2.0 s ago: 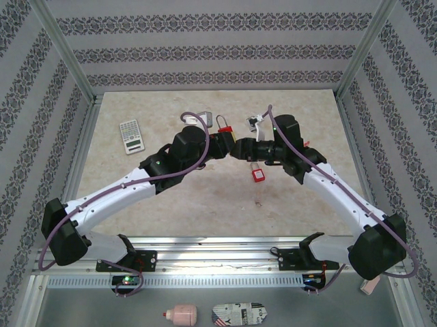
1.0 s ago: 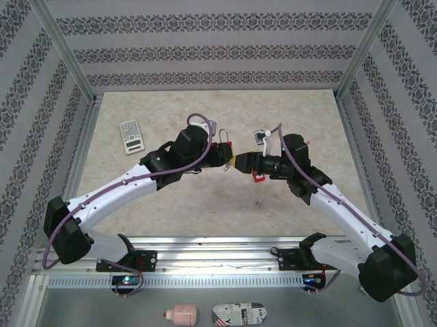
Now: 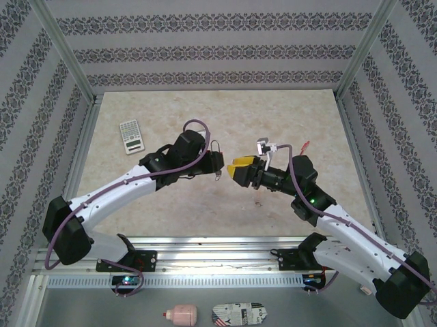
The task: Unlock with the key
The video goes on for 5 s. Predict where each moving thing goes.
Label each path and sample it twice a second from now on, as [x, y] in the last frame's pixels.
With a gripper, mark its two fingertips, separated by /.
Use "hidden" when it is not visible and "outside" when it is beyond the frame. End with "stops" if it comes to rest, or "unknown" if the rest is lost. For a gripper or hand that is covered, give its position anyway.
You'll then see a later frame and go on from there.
red padlock with long shackle: [216, 155] [214, 150] [212, 146] [212, 146] [213, 145] [214, 145] [217, 144] [221, 142] [222, 134] [219, 121] [218, 122]
small metal key with ring: [218, 175] [218, 169] [218, 163] [219, 164] [219, 164] [220, 164] [221, 163] [224, 160] [225, 153] [225, 140] [226, 141]
robot's left gripper: [214, 162]/[221, 161] [211, 152]/[217, 149] [212, 154]/[218, 150] [213, 153]/[218, 150] [214, 154]/[219, 151] [214, 154]/[220, 150] [217, 153]/[223, 150] [220, 153]/[227, 150] [224, 141]/[229, 139] [223, 126]/[226, 126] [222, 129]/[225, 130]
robot's right gripper: [228, 168]/[233, 162] [219, 173]/[225, 168] [217, 171]/[222, 167] [217, 167]/[219, 165] [220, 164]/[220, 164] [220, 163]/[221, 163] [222, 162]/[222, 162] [223, 160]/[224, 160] [227, 147]/[227, 147] [226, 134]/[226, 134] [225, 134]/[225, 134]

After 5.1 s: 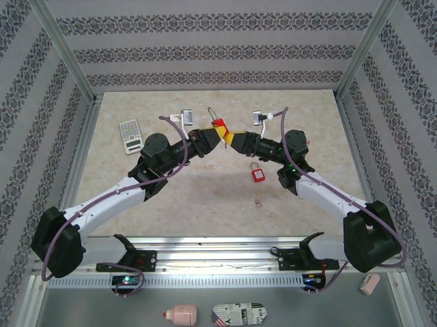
red padlock with long shackle: [218, 123] [218, 146] [217, 152] [216, 158] [217, 161] [218, 161] [213, 154] [206, 152] [210, 163] [214, 173] [213, 173]
small metal key with ring: [226, 142] [221, 167] hidden hidden hidden hidden hidden hidden hidden [205, 188] hidden
robot's left gripper: [222, 131]/[225, 131] [217, 153]/[223, 155] [209, 163]/[217, 167] [210, 164]/[217, 169] [211, 168]/[217, 173] [212, 166]/[218, 172] [208, 160]/[216, 165] [199, 156]/[205, 161] [200, 166]/[206, 170] [207, 177]/[212, 181] [206, 178]/[211, 182]
robot's right gripper: [225, 135]/[226, 135] [241, 138]/[248, 137] [219, 147]/[228, 144] [218, 151]/[221, 150] [222, 149]/[223, 149] [225, 148]/[225, 148] [224, 144]/[227, 145] [244, 132]/[254, 140] [247, 146]/[258, 151] [232, 155]/[236, 157] [220, 161]/[223, 162]

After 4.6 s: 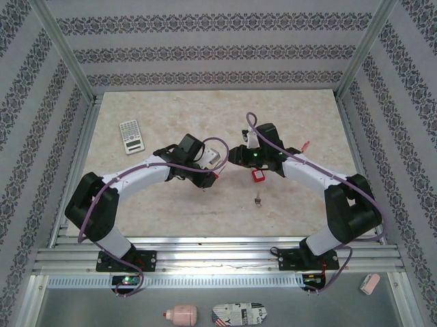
robot's left gripper: [207, 177]/[212, 181] [205, 178]/[210, 182] [202, 172]/[207, 177] [202, 175]/[207, 182] [202, 170]/[206, 177] [202, 170]/[207, 177] [203, 172]/[208, 178] [204, 173]/[209, 179] [208, 178]/[213, 184] [209, 174]/[214, 180] [199, 162]/[204, 167]
robot's right gripper: [227, 158]/[231, 159] [219, 160]/[222, 160] [224, 157]/[229, 159] [221, 149]/[229, 149] [213, 163]/[219, 162] [216, 166]/[216, 166] [219, 164]/[219, 164] [215, 159]/[218, 160] [231, 146]/[236, 151] [230, 165]/[235, 167] [229, 165]/[233, 167]

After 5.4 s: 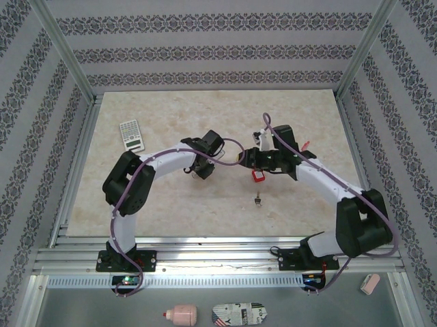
red padlock with long shackle: [207, 166] hidden [199, 174] hidden hidden [215, 179] stops
small metal key with ring: [195, 175] hidden [188, 179] [192, 181] hidden [206, 190] stops
red padlock with white label: [257, 173] [257, 173] [257, 173] [257, 173] [257, 173] [257, 173] [257, 173] [257, 173] [257, 173] [252, 172] [240, 168]
robot's left gripper: [200, 167]/[205, 172] [199, 171]/[204, 176] [193, 167]/[197, 172] [202, 173]/[207, 179] [208, 177]/[214, 181] [209, 180]/[217, 185] [197, 150]/[216, 157] [190, 157]/[210, 161] [193, 161]/[213, 162] [197, 159]/[215, 156] [214, 159]/[226, 154]
robot's right gripper: [236, 161]/[240, 162] [245, 161]/[249, 163] [248, 161]/[252, 163] [254, 161]/[258, 164] [256, 161]/[260, 163] [257, 164]/[261, 167] [255, 174]/[268, 176] [253, 176]/[266, 176] [253, 178]/[264, 177] [253, 168]/[258, 167] [239, 168]/[244, 166]

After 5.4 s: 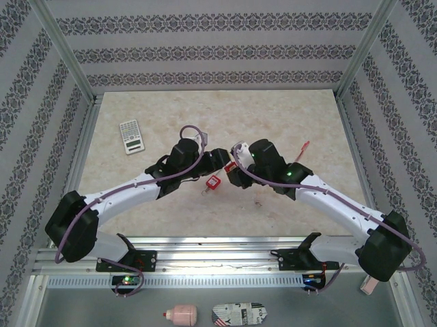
red padlock with white label: [230, 166] [230, 166] [230, 167] [229, 166] [223, 160] [221, 160] [222, 161] [221, 161] [218, 162] stops
small metal key with ring: [257, 200] [257, 200] [257, 200] [257, 200] [257, 200] [257, 200] [257, 200] [257, 200] [257, 200] [255, 193] [253, 187]
robot's left gripper: [221, 161]/[230, 157] [228, 158]/[228, 158] [228, 157]/[229, 157] [227, 154]/[228, 154] [218, 146]/[219, 146] [218, 149]/[219, 149] [219, 149]/[219, 148] [218, 150]/[219, 150] [215, 150]/[216, 150] stops
robot's right gripper: [229, 174]/[234, 171] [228, 176]/[232, 173] [229, 174]/[241, 168] [237, 175]/[249, 170] [248, 187]/[261, 188] [237, 171]/[248, 173] [254, 195]/[262, 197] [255, 203]/[262, 204] [257, 203]/[260, 203] [257, 198]/[258, 198] [257, 191]/[258, 191]

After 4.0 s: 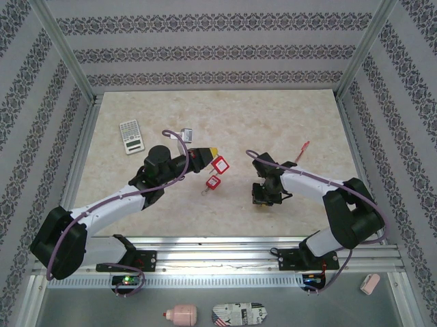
red padlock with white label: [218, 162] [217, 163] [216, 165] [214, 168] [209, 170] [206, 172] [205, 173] [205, 173] [204, 174] stops
small metal key with ring: [257, 200] [255, 193] [253, 187] [253, 181] hidden hidden hidden hidden hidden hidden hidden
robot's left gripper: [215, 150]/[216, 150] [214, 151]/[215, 151] [214, 153]/[214, 153] [212, 156]/[212, 156] [206, 158]/[206, 158] [203, 161]/[204, 161] [202, 161]/[203, 161] [202, 162]/[203, 162] [201, 162]/[202, 162] stops
robot's right gripper: [257, 203]/[260, 204] [257, 198]/[258, 198] [257, 191]/[258, 191] [258, 186]/[258, 186] [263, 192]/[263, 192] [261, 199]/[261, 199] [256, 202]/[257, 202] [252, 202]/[252, 202] [250, 197]/[257, 195] stops

